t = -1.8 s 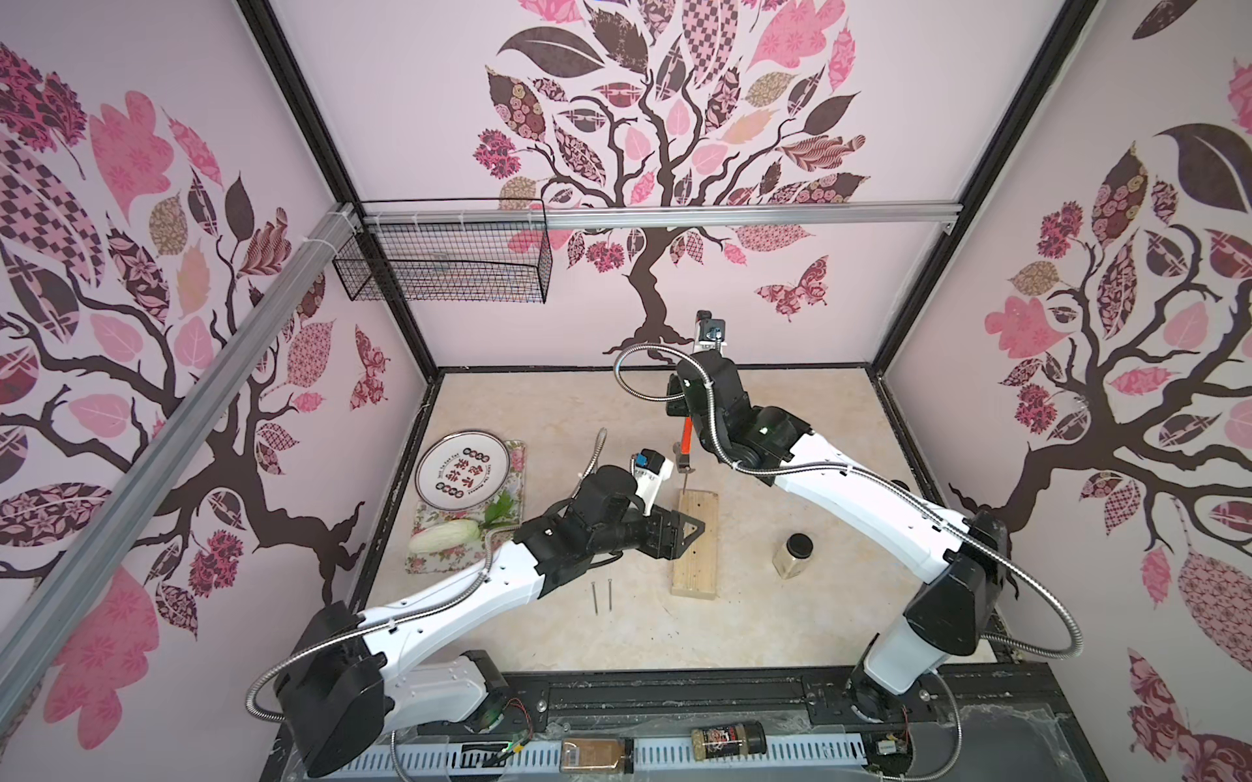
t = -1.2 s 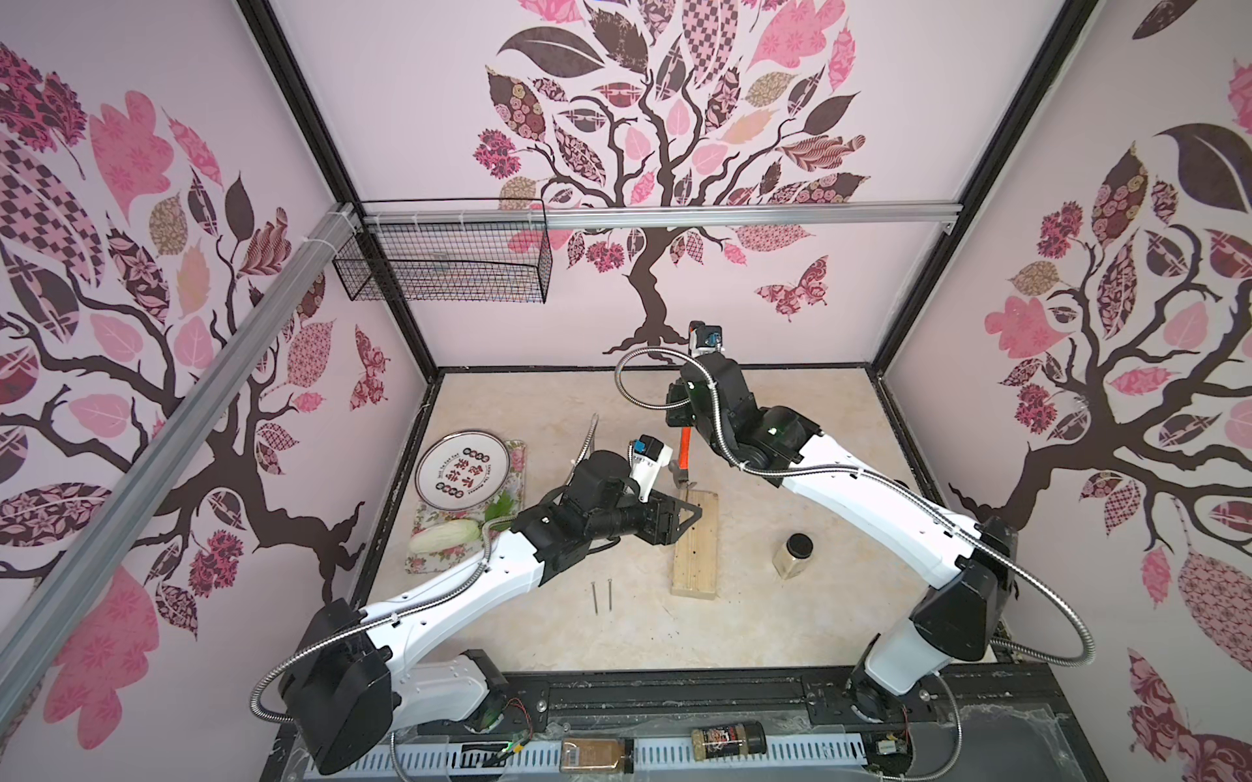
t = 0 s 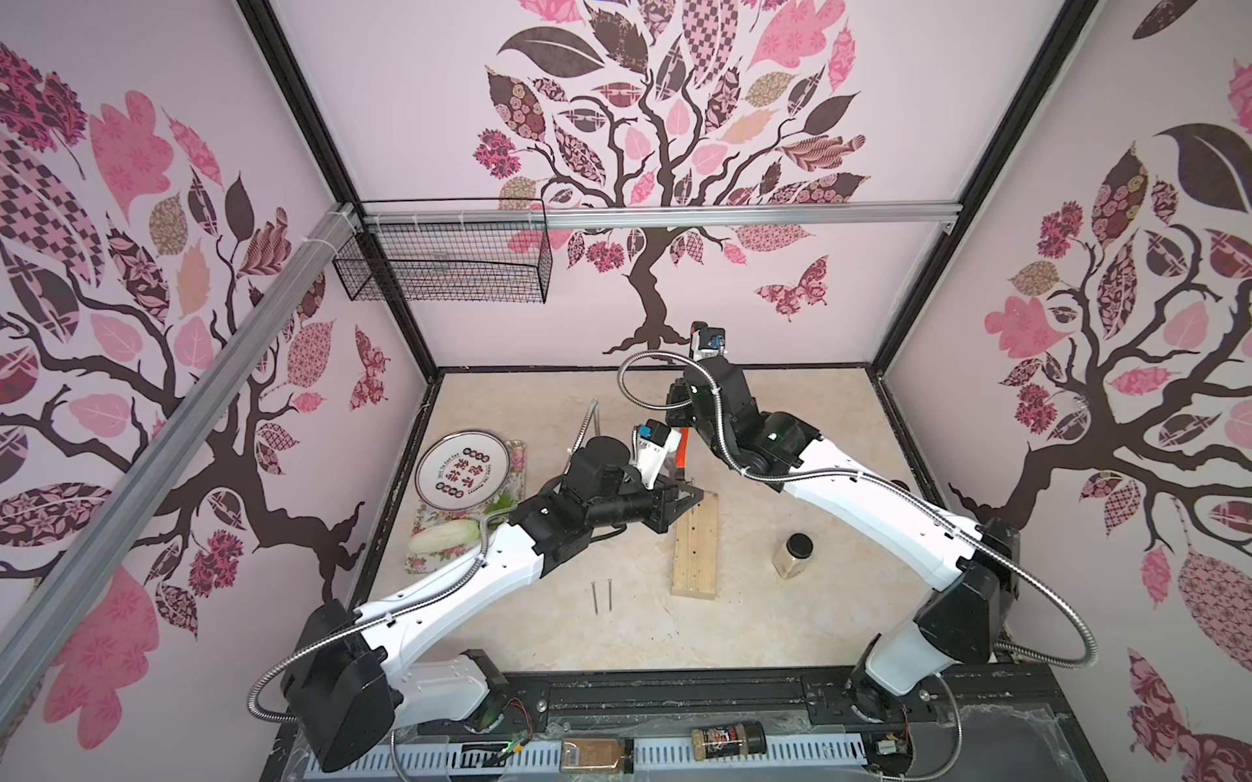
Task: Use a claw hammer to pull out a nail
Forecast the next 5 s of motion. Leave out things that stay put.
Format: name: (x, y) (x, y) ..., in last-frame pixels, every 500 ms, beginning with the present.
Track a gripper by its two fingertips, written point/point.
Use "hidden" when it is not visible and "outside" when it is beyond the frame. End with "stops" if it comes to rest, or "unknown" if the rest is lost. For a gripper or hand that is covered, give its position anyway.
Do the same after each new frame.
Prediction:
claw hammer with orange and black handle: (687, 418) (697, 418) (707, 420) (710, 420) (710, 420) (700, 425) (682, 433) (670, 438) (664, 437) (653, 446) (636, 481)
steel nail: (685, 500) (685, 500) hidden hidden hidden hidden (620, 594) stops
left gripper: (696, 500)/(702, 493) (662, 538)/(664, 529) (622, 594)/(626, 583) (620, 600)/(625, 590) (620, 601)/(627, 590) (643, 572)/(653, 552) (666, 525)/(679, 497) (663, 501)/(683, 472) (655, 491)/(680, 464) (643, 493)/(665, 479) (624, 517)/(643, 517)
right gripper: (679, 409)/(696, 409) (687, 412)/(705, 412) (697, 414)/(714, 414) (700, 414)/(718, 414) (700, 414)/(718, 414) (691, 418)/(707, 412) (674, 420)/(687, 408) (663, 420)/(676, 407) (661, 424)/(673, 403) (669, 429)/(675, 397) (697, 430)/(698, 393)

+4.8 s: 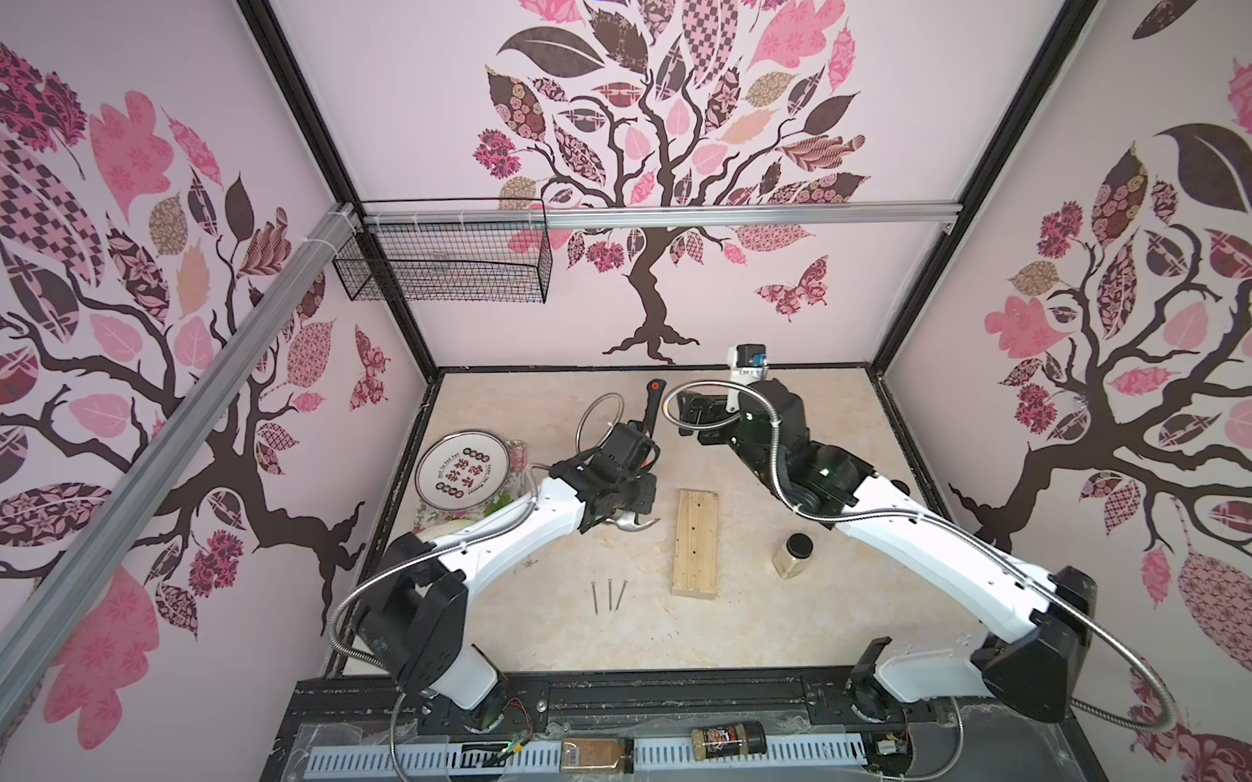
claw hammer with orange and black handle: (642, 463) (628, 508) stops
left gripper: (630, 506)/(648, 504) (614, 534)/(636, 536) (611, 533)/(639, 536) (609, 532)/(641, 536) (615, 489)/(645, 492) (503, 483)/(532, 481) (504, 499)/(532, 496) stops
right gripper: (681, 430)/(681, 395) (722, 430)/(724, 389) (734, 435)/(738, 394) (746, 439)/(751, 398) (780, 457)/(789, 421) (800, 469)/(812, 438) (785, 475)/(793, 446) (781, 483)/(787, 456) (792, 493)/(799, 467) stops

